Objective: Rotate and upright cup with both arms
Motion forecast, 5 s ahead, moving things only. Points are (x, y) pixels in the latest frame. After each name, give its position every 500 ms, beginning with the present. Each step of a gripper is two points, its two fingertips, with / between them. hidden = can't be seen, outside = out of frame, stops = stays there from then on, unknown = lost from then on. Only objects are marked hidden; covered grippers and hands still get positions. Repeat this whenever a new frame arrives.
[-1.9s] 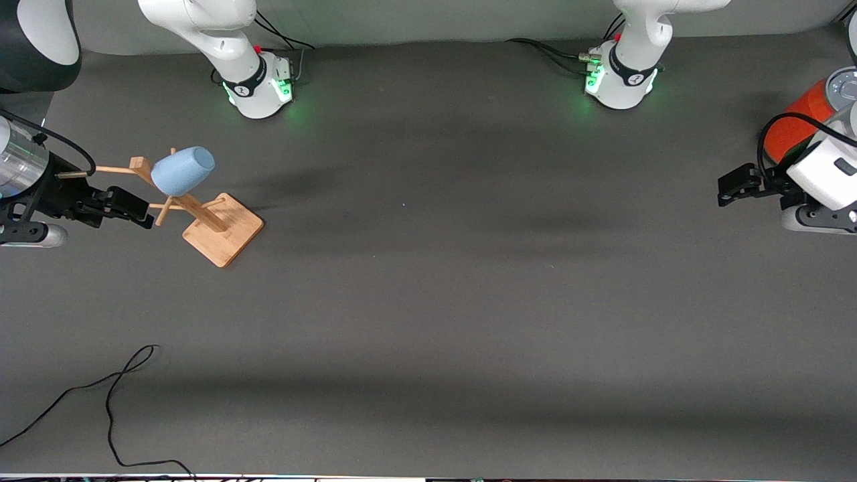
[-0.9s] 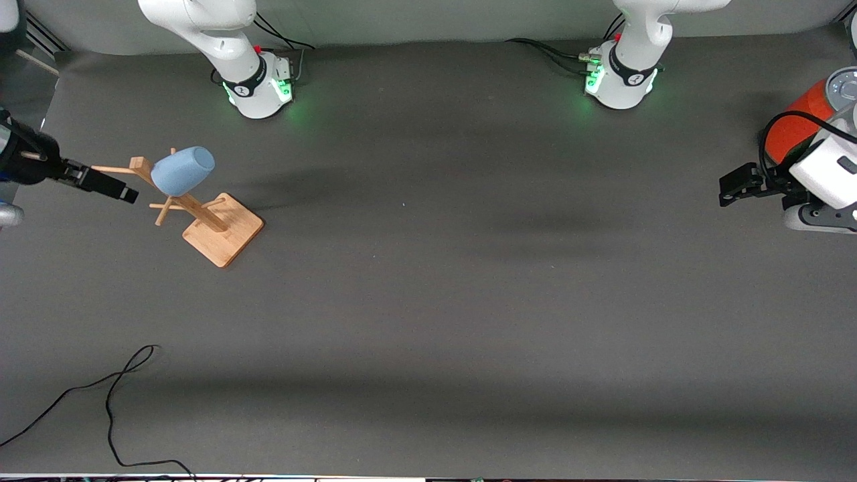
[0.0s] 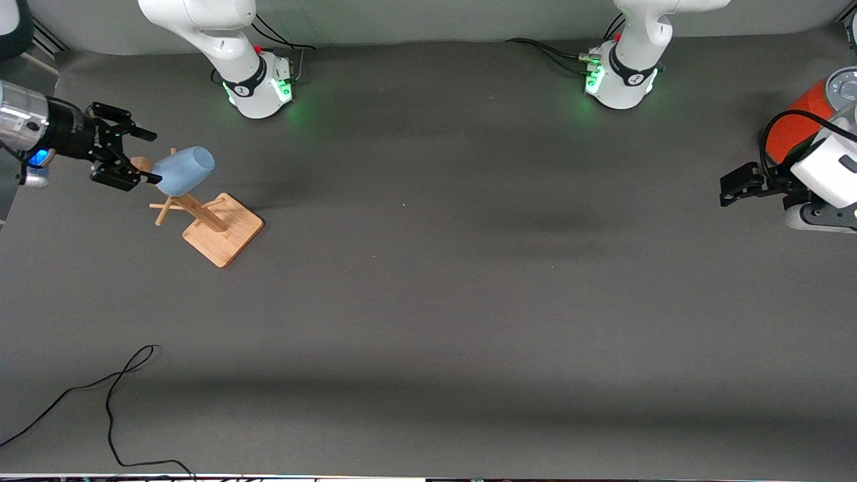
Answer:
light blue cup: (183, 170) (183, 170) (186, 170) (187, 167) (232, 155) (312, 149) (406, 164) (429, 184) (439, 193) stops
robot's left gripper: (725, 201)/(783, 205) (725, 201)/(784, 205) (725, 201)/(784, 205) (725, 201)/(784, 205) (725, 201)/(784, 205) (725, 201)/(784, 205) (725, 200)/(784, 204) (724, 200)/(783, 203) (719, 191)/(778, 193) (717, 179)/(776, 182) (684, 175)/(741, 179)
robot's right gripper: (157, 139)/(161, 179) (181, 149)/(183, 186) (189, 158)/(190, 189) (191, 158)/(192, 187) (209, 146)/(209, 176) (320, 133)/(322, 164) (404, 154)/(414, 179) (424, 177)/(433, 200) (433, 179)/(440, 203) (435, 175)/(444, 205) (425, 160)/(444, 191)

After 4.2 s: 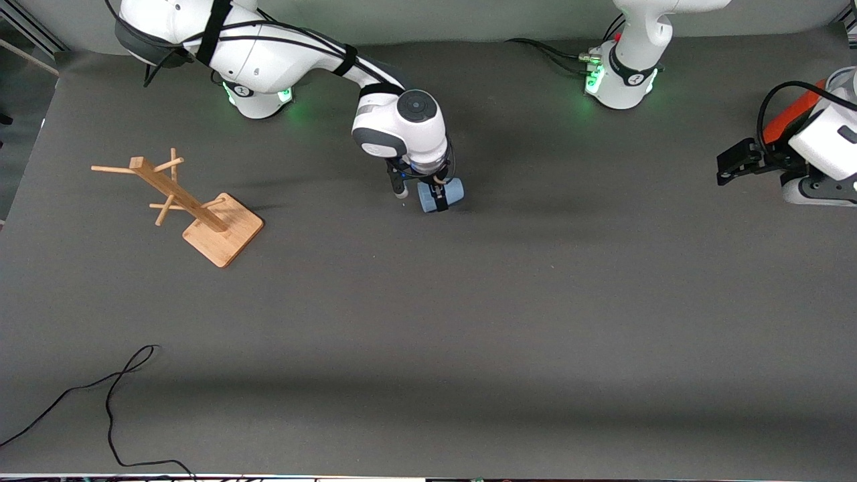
robot's left gripper: (721, 180)/(780, 182) (701, 176)/(758, 181) (669, 176)/(725, 180) (587, 188)/(638, 185) (479, 189)/(524, 177) (404, 184)/(438, 166) (406, 187)/(434, 171) (420, 181)/(445, 166) (430, 180)/(441, 171) (438, 184)/(439, 183) (446, 190)/(448, 189)
robot's right gripper: (433, 178)/(441, 207) (440, 157)/(453, 188) (398, 178)/(421, 210) (290, 229)/(320, 261) (159, 236)/(199, 257) (101, 229)/(142, 238) (109, 233)/(150, 241) (121, 236)/(165, 242) stops

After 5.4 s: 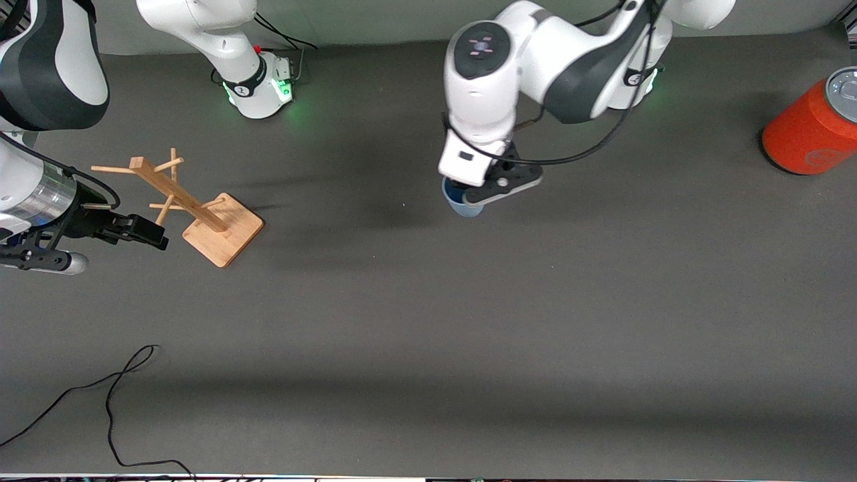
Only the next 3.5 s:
light blue cup: (463, 197) (474, 214) (470, 224) stops
robot's left gripper: (481, 189)/(483, 188) (489, 212)/(491, 212) (482, 226)/(484, 226) (472, 226)/(493, 222) (486, 186)/(528, 179) (624, 178)/(673, 173) (705, 186)/(759, 183) (722, 187)/(778, 189)
robot's right gripper: (119, 239)/(164, 245) (109, 241)/(154, 247) (113, 241)/(158, 247) (115, 241)/(161, 246) (115, 241)/(160, 246) (109, 239)/(155, 243) (91, 227)/(140, 230) (92, 226)/(141, 229)

